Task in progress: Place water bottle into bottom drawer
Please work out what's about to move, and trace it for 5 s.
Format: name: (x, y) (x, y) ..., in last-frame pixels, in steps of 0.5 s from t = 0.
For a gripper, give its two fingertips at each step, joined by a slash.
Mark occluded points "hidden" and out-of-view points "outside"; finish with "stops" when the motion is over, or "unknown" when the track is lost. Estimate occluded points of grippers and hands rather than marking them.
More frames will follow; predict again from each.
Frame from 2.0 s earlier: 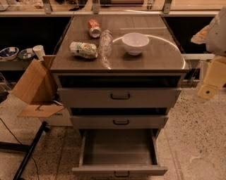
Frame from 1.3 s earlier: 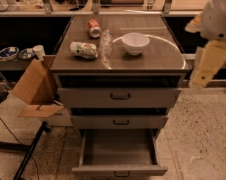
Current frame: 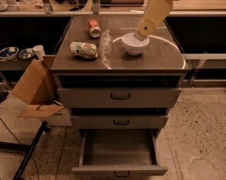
robot gripper with yellow fingers: (139, 38)/(136, 0) (116, 30)/(117, 0) (106, 27)/(109, 0) (102, 27)/(107, 0) (94, 26)/(102, 0) (84, 24)/(98, 0) (73, 22)/(95, 0) (72, 24)/(101, 2) (76, 28)/(109, 10) (80, 32)/(116, 17) (83, 34)/(119, 21)

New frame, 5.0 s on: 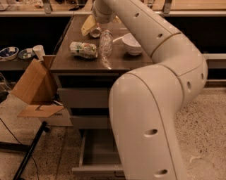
clear plastic water bottle: (106, 43) (106, 43) (106, 43) (106, 43) (106, 43) (104, 43) (103, 42) (105, 35) (108, 22) (107, 10) (102, 14)
robot gripper with yellow fingers: (83, 34)/(119, 21) (84, 37)/(118, 25) (85, 40)/(118, 29) (86, 42)/(117, 31) (89, 43)/(116, 32) (94, 42)/(113, 34) (96, 42)/(112, 34) (97, 33)/(114, 27) (100, 19)/(117, 13) (97, 6)/(115, 3) (91, 11)/(109, 5)

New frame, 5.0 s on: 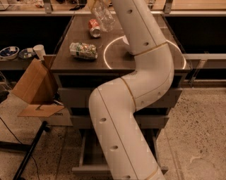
clear plastic water bottle: (102, 14) (99, 28) (98, 31) (95, 28) (94, 33) (95, 56) (98, 79) (102, 90) (105, 100) (107, 102) (110, 104)
robot gripper with yellow fingers: (91, 11)/(109, 5) (89, 25)/(106, 19) (87, 26)/(105, 20) (83, 24)/(101, 17) (81, 31)/(100, 23) (82, 57)/(101, 47) (85, 81)/(102, 70) (89, 91)/(106, 80) (93, 102)/(109, 90) (95, 104)/(111, 93) (98, 106)/(113, 95)

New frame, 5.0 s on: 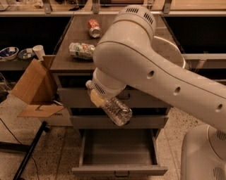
clear plastic water bottle: (110, 104) (106, 105) (102, 109) (101, 121) (99, 136) (95, 143) (92, 147) (91, 149) (89, 148) stops
robot gripper with yellow fingers: (98, 106)/(113, 95) (94, 107)/(109, 96) (91, 110)/(106, 101) (90, 121)/(105, 113) (88, 136)/(102, 128) (85, 143)/(98, 136) (83, 147)/(95, 140) (82, 148)/(94, 142) stops

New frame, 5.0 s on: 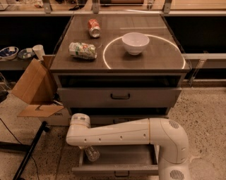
clear plastic water bottle: (89, 149) (91, 151) (92, 152) (93, 155) (93, 157) (93, 157) (93, 157) (96, 157) (100, 157) stops
robot gripper with yellow fingers: (81, 149)/(93, 143) (83, 151)/(94, 145) (84, 153)/(95, 147) (85, 156)/(96, 150) (85, 158)/(96, 153) (85, 158)/(96, 153) (85, 158)/(96, 152) (81, 160)/(99, 146) (78, 162)/(100, 140) (80, 161)/(103, 139) (83, 160)/(105, 137)

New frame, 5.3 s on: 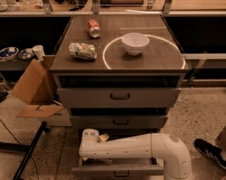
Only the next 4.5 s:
robot gripper with yellow fingers: (84, 160)/(107, 136) (83, 163)/(109, 136) (78, 160)/(108, 132) (74, 154)/(107, 123) (73, 148)/(108, 115) (71, 143)/(106, 109) (71, 136)/(109, 100) (69, 115)/(109, 76) (65, 90)/(107, 49) (66, 71)/(105, 30)

